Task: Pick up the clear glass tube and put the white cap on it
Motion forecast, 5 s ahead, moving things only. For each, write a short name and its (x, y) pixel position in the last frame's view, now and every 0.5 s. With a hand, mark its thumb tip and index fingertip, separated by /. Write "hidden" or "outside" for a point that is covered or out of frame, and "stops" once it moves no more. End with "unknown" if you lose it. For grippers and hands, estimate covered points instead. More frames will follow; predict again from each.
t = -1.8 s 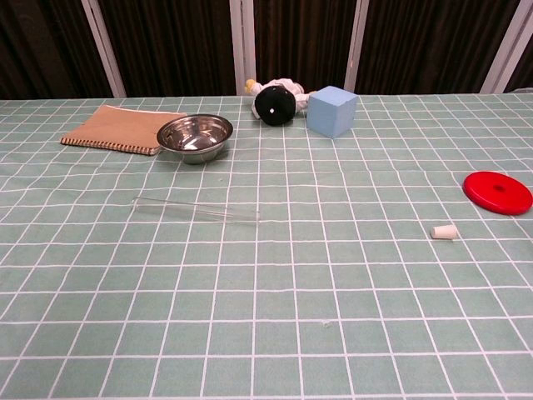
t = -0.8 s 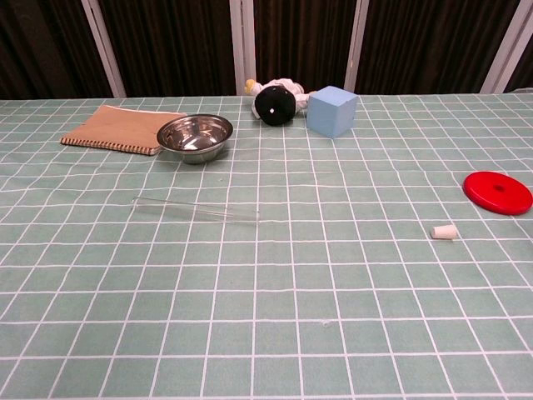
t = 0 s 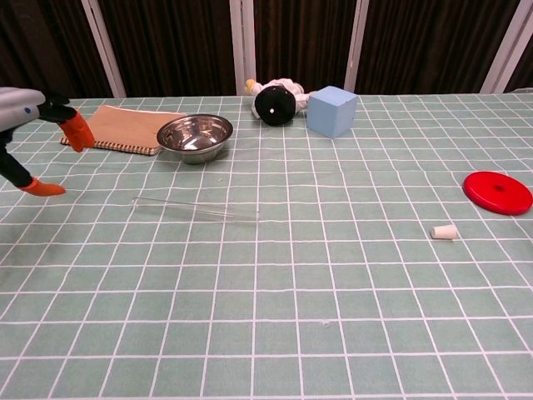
clear glass tube: (197, 210) (197, 210) (197, 210) (197, 210) (196, 211) (196, 213) (194, 210) (200, 184) (166, 153) (96, 123) (46, 111)
left robot hand: (65, 191)/(80, 151) (126, 208)/(134, 178) (153, 214)/(158, 189) (171, 219)/(172, 199) (175, 220)/(171, 205) (175, 220)/(169, 209) (177, 223)/(166, 212) (178, 198)/(167, 188) (142, 171)/(133, 162) (69, 150)/(63, 141) (17, 146)/(12, 137)

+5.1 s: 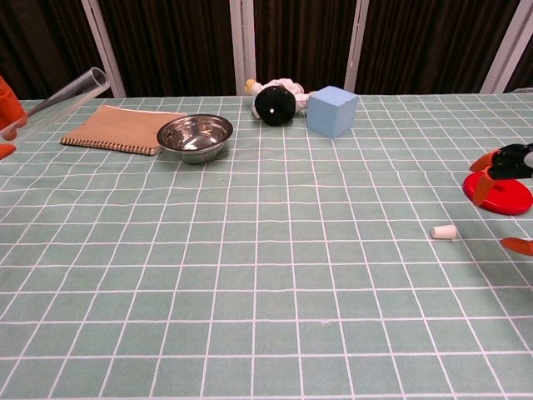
clear glass tube: (43, 112) (39, 107) (37, 101) (33, 97) (32, 96) (31, 94) (43, 98) (113, 110) (181, 123) (203, 119) (226, 136)
white cap: (444, 233) (444, 233) (444, 233) (444, 233) (444, 233) (444, 233) (445, 220) (436, 165) (404, 105) (369, 74) (361, 60)
left robot hand: (15, 148)/(10, 139) (13, 141)/(8, 134) (12, 135)/(7, 129) (7, 131)/(3, 126) (6, 130)/(3, 124) (6, 128)/(2, 123) (20, 130)/(15, 125) (93, 134)/(86, 129) (159, 143)/(151, 138) (184, 141)/(176, 137) (208, 156)/(197, 152)
right robot hand: (501, 242)/(476, 204) (475, 242)/(458, 211) (461, 248)/(446, 221) (451, 243)/(442, 224) (451, 241)/(445, 225) (448, 240)/(446, 227) (449, 227)/(446, 213) (442, 174)/(437, 158) (410, 115)/(404, 97) (376, 82)/(369, 64) (370, 68)/(361, 49)

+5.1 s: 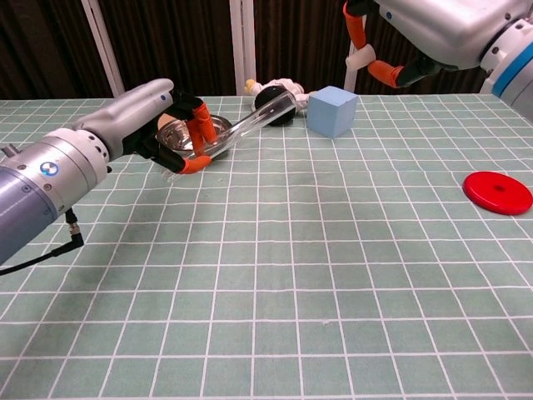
clear glass tube: (229, 138) (237, 137) (241, 137) (249, 139) (259, 143) (268, 143) (267, 144) (266, 143) (267, 144) (270, 147) (274, 151)
white cap: (361, 58) (362, 67) (353, 78) (349, 85) (349, 87) (351, 88) (355, 88) (353, 89) (349, 92) (347, 97) (347, 100)
left robot hand: (211, 158)/(200, 154) (221, 158)/(208, 154) (226, 158)/(214, 156) (233, 160)/(220, 158) (242, 165)/(229, 163) (250, 166)/(235, 163) (251, 167)/(235, 165) (251, 167)/(235, 164) (251, 167)/(236, 166) (255, 170)/(239, 168) (259, 173)/(244, 171)
right robot hand: (369, 66)/(360, 47) (370, 75)/(361, 57) (362, 85)/(353, 68) (357, 93)/(347, 76) (357, 95)/(348, 78) (360, 97)/(350, 80) (364, 95)/(354, 79) (362, 97)/(352, 80) (358, 100)/(348, 83) (355, 102)/(346, 87) (355, 105)/(346, 89)

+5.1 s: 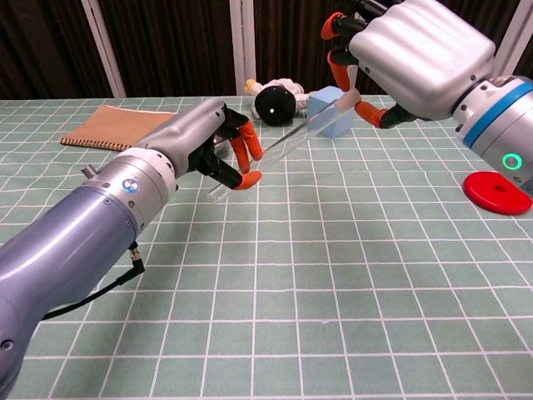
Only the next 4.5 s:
clear glass tube: (276, 152) (276, 148) (277, 149) (278, 149) (277, 148) (267, 150) (249, 182) (226, 223) (221, 231) (221, 231)
white cap: (347, 101) (350, 97) (350, 100) (347, 101) (344, 102) (335, 108) (323, 157) (301, 224) (292, 247) (292, 247)
left robot hand: (261, 173)/(245, 172) (261, 170)/(245, 168) (262, 171)/(247, 169) (265, 170)/(249, 169) (264, 168)/(248, 167) (253, 169)/(237, 167) (232, 195)/(219, 189) (205, 229)/(198, 216) (167, 220)/(179, 178) (130, 210)/(155, 137)
right robot hand: (356, 106)/(346, 90) (357, 103)/(348, 88) (357, 107)/(348, 90) (356, 107)/(346, 91) (361, 109)/(338, 73) (378, 110)/(328, 32) (405, 100)/(360, 20) (422, 96)/(379, 12) (464, 118)/(426, 29) (506, 143)/(476, 47)

